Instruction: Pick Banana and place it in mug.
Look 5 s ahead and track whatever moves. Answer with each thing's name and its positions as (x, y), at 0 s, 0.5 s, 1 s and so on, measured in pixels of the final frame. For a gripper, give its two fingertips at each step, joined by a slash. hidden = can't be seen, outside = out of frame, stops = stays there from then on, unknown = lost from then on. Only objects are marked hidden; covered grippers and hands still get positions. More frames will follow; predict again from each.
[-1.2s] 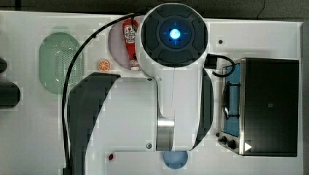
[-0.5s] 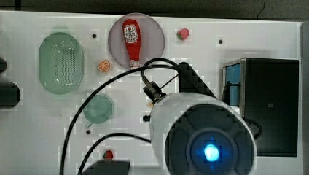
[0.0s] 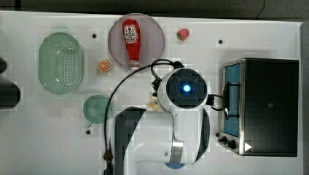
peeled yellow banana: (158, 103) (158, 103) hidden hidden hidden (159, 105) (150, 109) (124, 116) (98, 124) (76, 121) (86, 119)
gripper: (177, 112)/(161, 91) (172, 123)/(157, 107) (170, 110)/(156, 96) (167, 112)/(154, 99) (164, 103)/(157, 96) (166, 110)/(158, 103) (170, 107)/(161, 98) (161, 102)/(149, 90) (99, 123)/(89, 114) (66, 123)/(58, 113) (86, 121)/(79, 112)

